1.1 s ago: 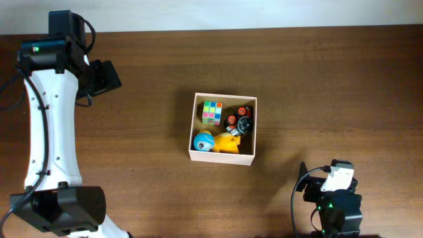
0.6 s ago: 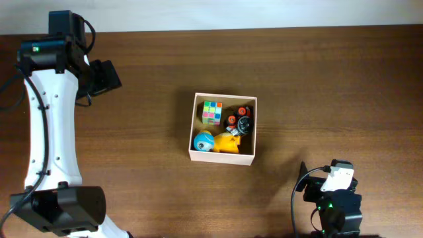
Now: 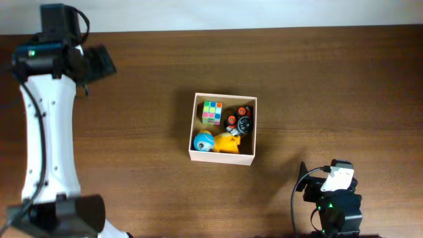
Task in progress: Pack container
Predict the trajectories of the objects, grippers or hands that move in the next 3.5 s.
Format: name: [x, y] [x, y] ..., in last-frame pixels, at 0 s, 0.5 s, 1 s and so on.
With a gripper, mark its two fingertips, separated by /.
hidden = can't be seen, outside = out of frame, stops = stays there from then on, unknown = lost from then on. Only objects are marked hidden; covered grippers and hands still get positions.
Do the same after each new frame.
robot's left gripper: [69, 78]/[105, 63] [69, 79]/[113, 74] [101, 147]/[139, 147] [112, 160]/[147, 161] [116, 162]/[150, 164] stops

